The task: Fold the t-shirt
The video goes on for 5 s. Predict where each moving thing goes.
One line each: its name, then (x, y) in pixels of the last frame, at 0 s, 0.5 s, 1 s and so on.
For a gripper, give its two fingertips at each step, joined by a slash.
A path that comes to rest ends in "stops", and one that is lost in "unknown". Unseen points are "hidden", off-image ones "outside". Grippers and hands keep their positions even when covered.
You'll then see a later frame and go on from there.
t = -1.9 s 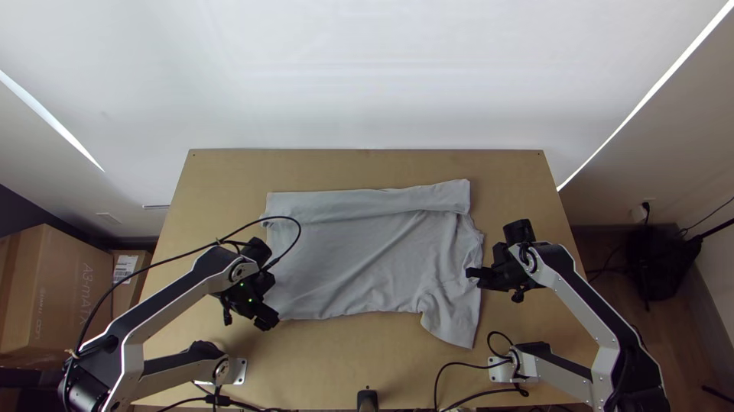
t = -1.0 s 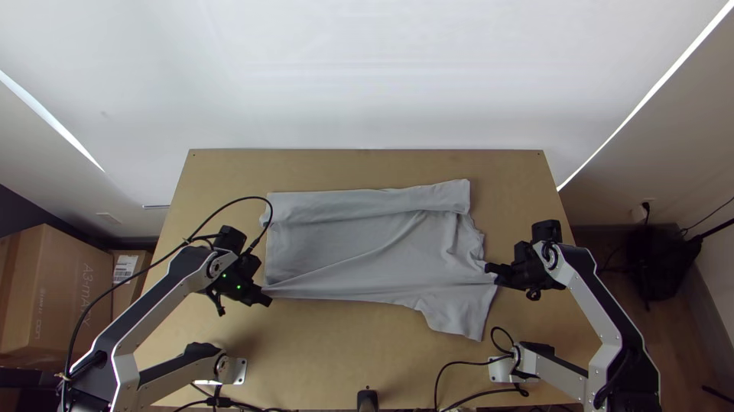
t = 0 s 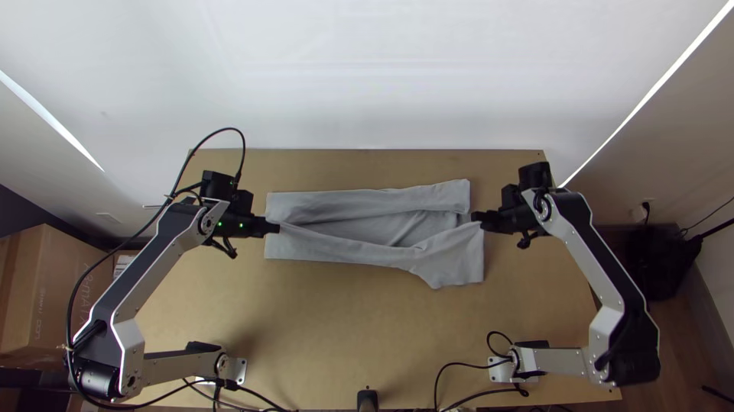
grey t-shirt: (378, 229) (374, 219) (372, 215) (372, 214) (372, 214) (372, 214) (372, 214) (358, 213) (325, 212) (330, 210) (348, 209)
robot's left gripper: (260, 231)/(288, 234) (256, 209)/(283, 208) (255, 204)/(281, 202) (252, 200)/(277, 195) (256, 215)/(275, 207) (262, 227)/(281, 221) (280, 224)/(299, 219) (261, 222)/(279, 214) (209, 218)/(225, 205) (278, 183)/(297, 179) (334, 188)/(356, 185)
robot's right gripper: (480, 225)/(480, 225) (457, 191)/(485, 195) (454, 173)/(477, 178) (456, 173)/(481, 181) (461, 151)/(475, 169) (468, 147)/(478, 168) (472, 142)/(481, 164) (472, 151)/(481, 174) (477, 156)/(486, 178) (481, 159)/(490, 181) (484, 171)/(494, 193)

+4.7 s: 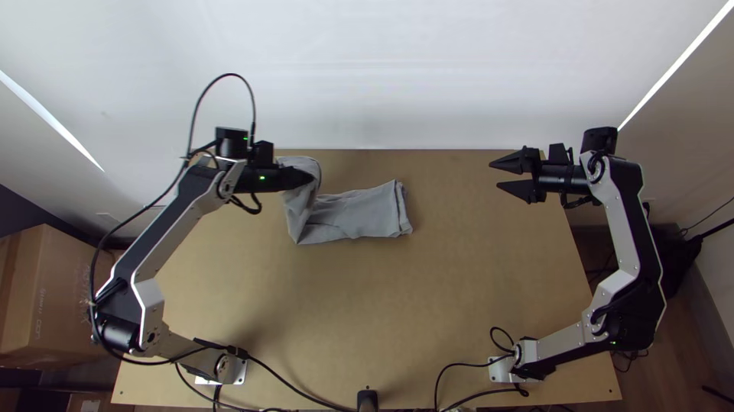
grey t-shirt: (342, 208) (353, 209) (362, 210) (365, 211) (367, 211) (367, 211) (371, 210) (400, 204) (461, 189) (495, 191) (502, 193)
robot's left gripper: (305, 184)/(326, 181) (351, 188)/(373, 185) (384, 196)/(407, 195) (414, 184)/(437, 183) (346, 118)/(367, 109) (221, 71)/(247, 60) (154, 86)/(184, 72) (197, 157)/(226, 150) (211, 193)/(236, 186) (218, 212)/(243, 206) (215, 211)/(240, 205)
robot's right gripper: (486, 162)/(495, 183) (484, 175)/(495, 196) (484, 187)/(496, 207) (448, 208)/(465, 222) (425, 198)/(443, 211) (405, 200)/(422, 209) (377, 210)/(395, 217) (421, 196)/(437, 208) (480, 184)/(493, 201) (515, 193)/(526, 213) (570, 189)/(589, 209)

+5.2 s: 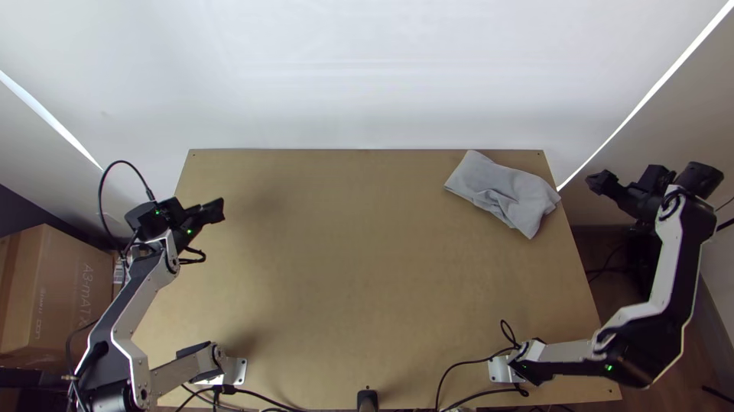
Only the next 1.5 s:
robot's left gripper: (205, 205)/(231, 199) (186, 205)/(218, 200) (187, 226)/(224, 225) (189, 237)/(225, 238)
robot's right gripper: (583, 173)/(609, 189) (572, 170)/(605, 181) (554, 212)/(592, 219) (551, 236)/(588, 244)

